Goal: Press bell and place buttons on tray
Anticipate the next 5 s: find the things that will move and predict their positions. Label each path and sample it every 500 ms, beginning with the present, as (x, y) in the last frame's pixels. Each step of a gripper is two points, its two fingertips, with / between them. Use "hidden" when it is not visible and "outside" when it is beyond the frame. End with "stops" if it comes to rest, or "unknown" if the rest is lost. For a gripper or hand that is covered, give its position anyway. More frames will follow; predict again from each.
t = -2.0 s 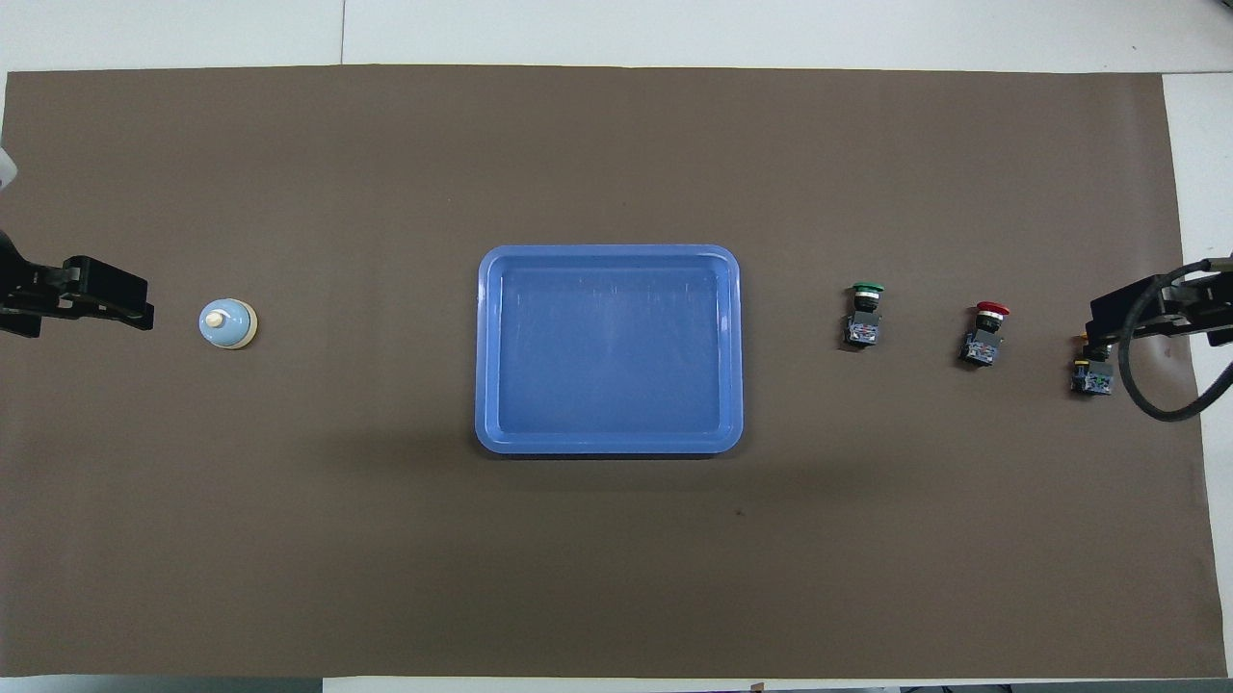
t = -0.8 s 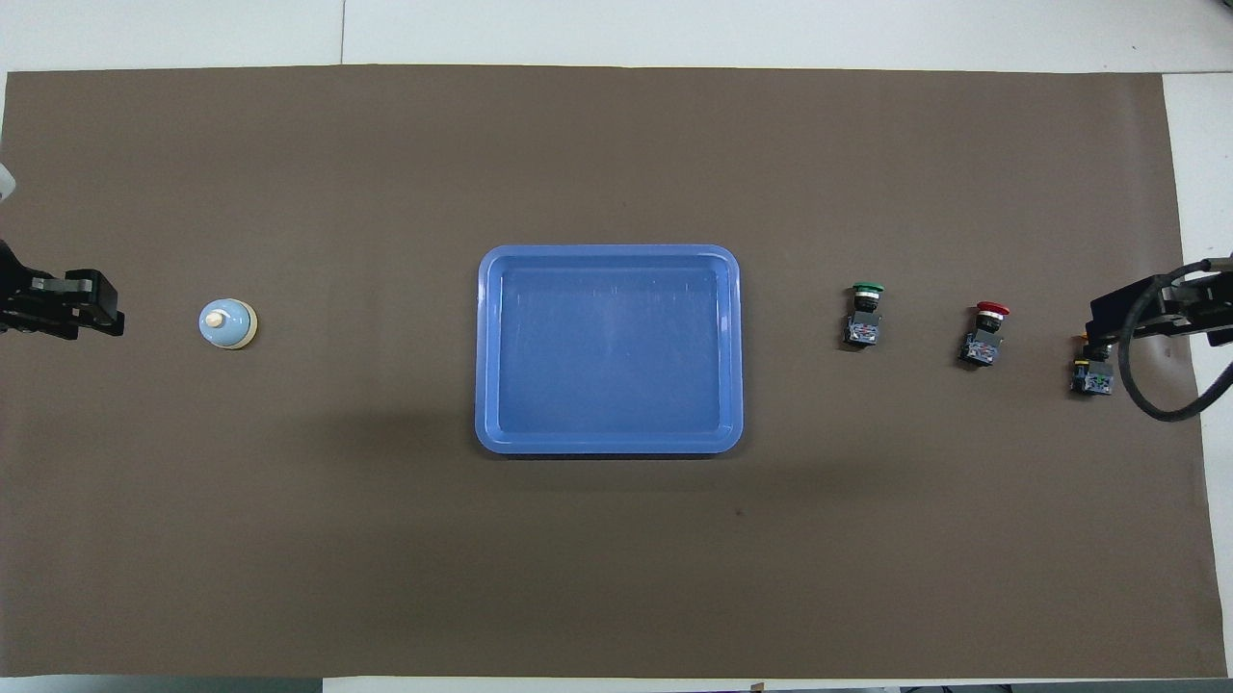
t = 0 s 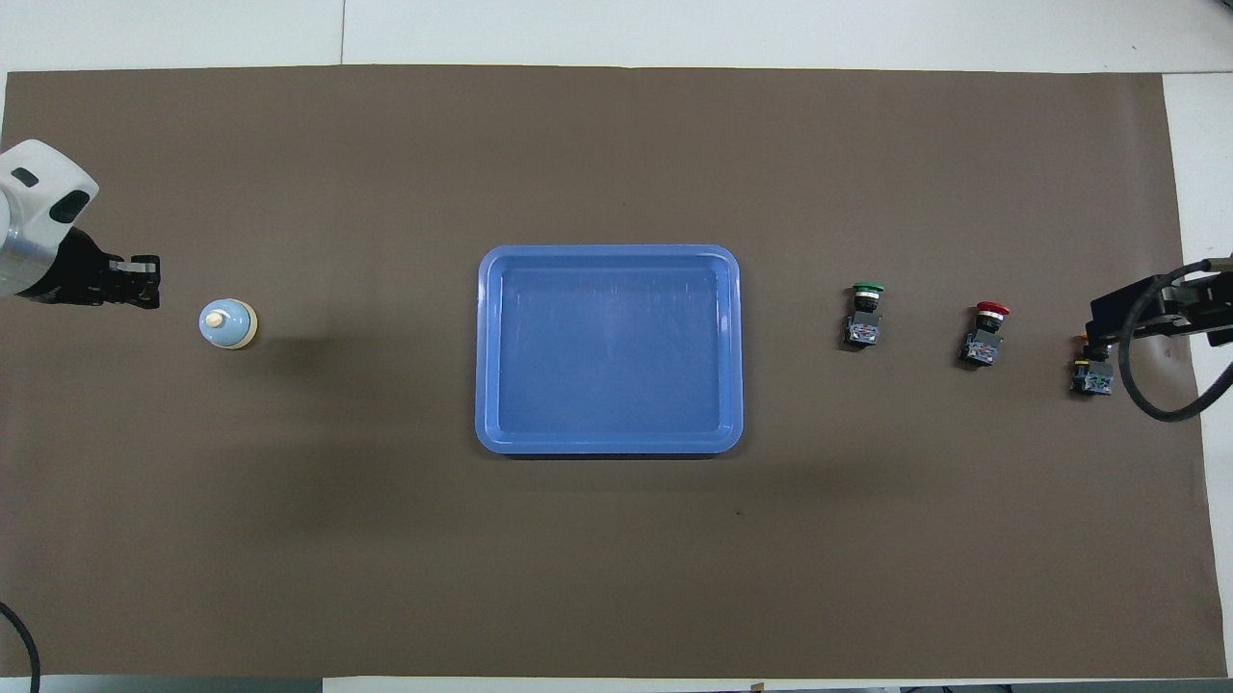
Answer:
green push button: (863, 316) (863, 316) (863, 316) (863, 316) (863, 316) (863, 316) (863, 316) (863, 316) (862, 315) (832, 294) (759, 294)
robot's left gripper: (157, 302)/(157, 302) (190, 308)/(189, 308) (206, 313)/(205, 313) (192, 304)/(178, 306) (178, 299)/(87, 308) (144, 329)/(42, 340) (145, 329)/(43, 340) (152, 328)/(49, 337) (147, 328)/(44, 338) (147, 329)/(43, 339) (158, 330)/(54, 338)
robot's right gripper: (1213, 331)/(1099, 334) (1213, 331)/(1099, 334) (1213, 331)/(1099, 334) (1213, 331)/(1099, 334) (1207, 337)/(1094, 342) (1053, 328)/(959, 334) (934, 313)/(861, 307) (906, 322)/(837, 312) (884, 324)/(846, 318) (880, 311)/(850, 307) (754, 326)/(722, 327)

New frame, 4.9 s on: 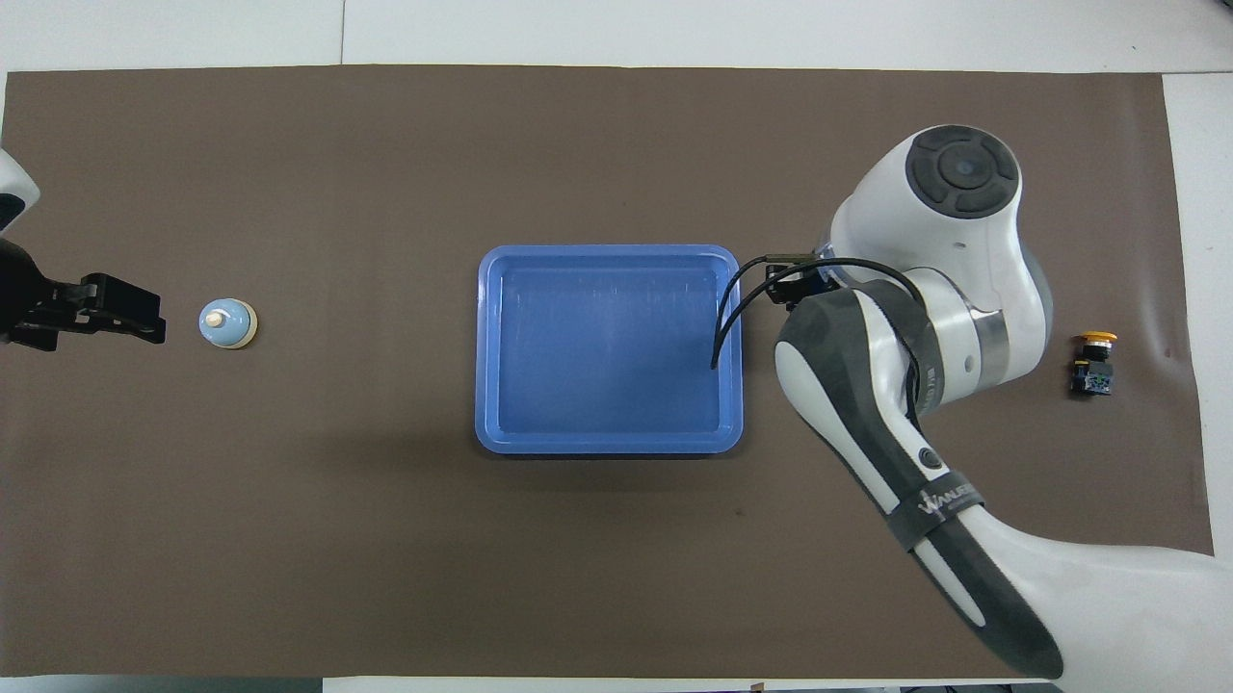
green push button: (796, 279) (679, 326) (683, 332) (686, 335) (686, 335) (686, 335) (686, 335) (686, 335) hidden hidden hidden
red push button: hidden (984, 335) (984, 335) (984, 335) hidden (984, 335) (977, 332) (970, 331) (818, 322) (655, 312) hidden
robot's right gripper: (796, 307)/(764, 307) (702, 341)/(673, 340) (710, 340)/(673, 338) (877, 298)/(802, 290) (1049, 302)/(975, 287) (1014, 332)/(948, 315) (989, 341)/(947, 330) (981, 337)/(952, 330) (870, 309)/(837, 302) (675, 342)/(643, 338) (637, 348)/(608, 344)

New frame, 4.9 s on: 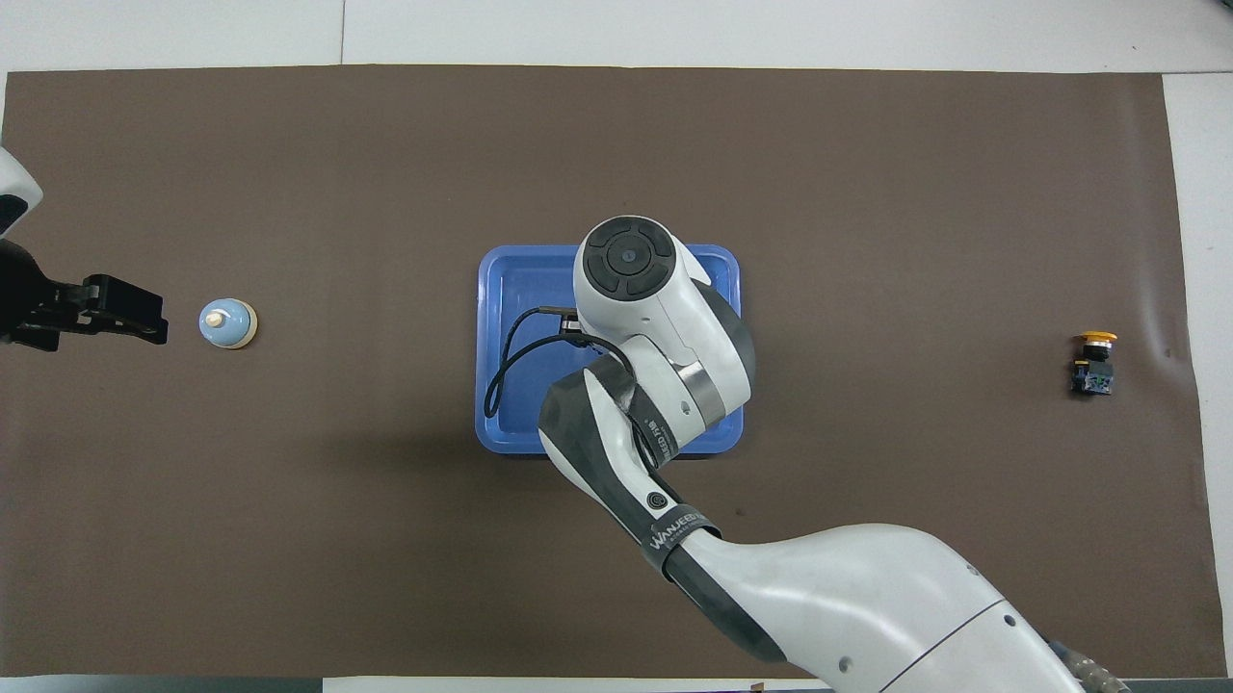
yellow push button: (1094, 364) (1094, 364) (1094, 364) (1094, 364) (1094, 364) (1094, 364) (1094, 364) (1093, 360) (1019, 321) (866, 299) hidden
robot's right gripper: (636, 348)/(607, 345) (637, 360)/(609, 357) (668, 357)/(607, 348) (892, 288)/(815, 274) (1111, 299)/(1032, 289) (1147, 344)/(1074, 338) (1146, 371)/(1078, 365) (1114, 369)/(1084, 367) (1070, 343)/(1038, 342) (883, 311)/(848, 304) (655, 347)/(622, 341)

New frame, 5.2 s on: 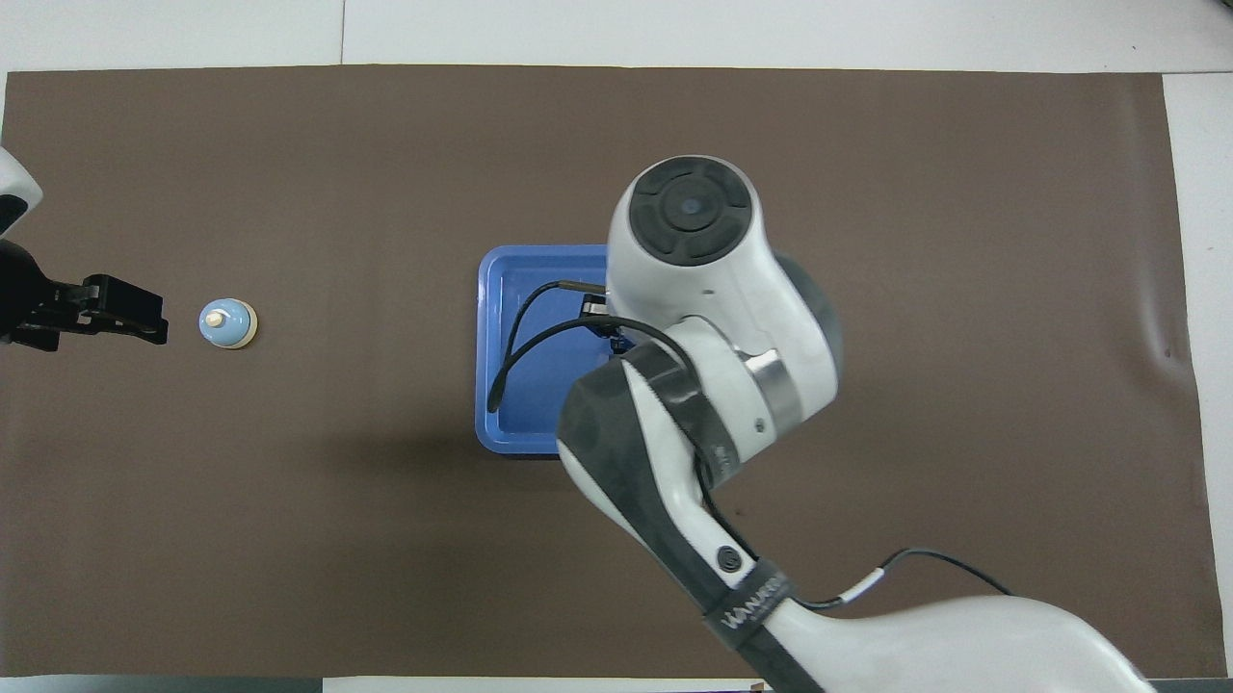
robot's left gripper: (151, 330)/(48, 339) (151, 330)/(48, 339) (151, 330)/(48, 339) (151, 330)/(48, 339) (151, 330)/(48, 339) (151, 330)/(48, 339) (151, 330)/(48, 339) (151, 330)/(48, 339) (151, 330)/(48, 339) (150, 325)/(53, 334) (127, 322)/(106, 325)
robot's right gripper: (584, 359)/(553, 354) (562, 372)/(533, 368) (598, 356)/(534, 344) (841, 268)/(759, 245) (1018, 253)/(929, 244) (1192, 306)/(1087, 300) (1193, 331)/(1084, 329) stops

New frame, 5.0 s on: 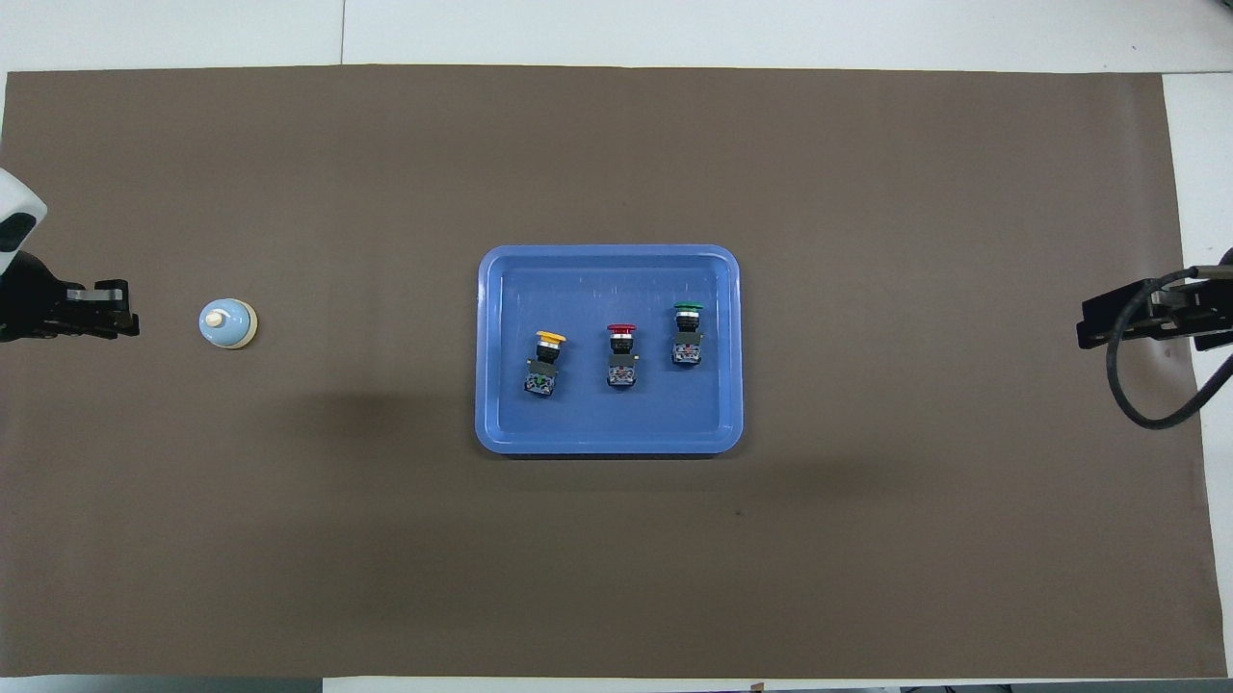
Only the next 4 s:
robot's left gripper: (127, 322)/(104, 326) (170, 314)/(169, 314) (188, 317)/(188, 317) (211, 317)/(210, 317) (178, 310)/(173, 311) (165, 317)/(103, 327) (146, 329)/(46, 343) (157, 330)/(57, 341) (136, 307)/(32, 319)

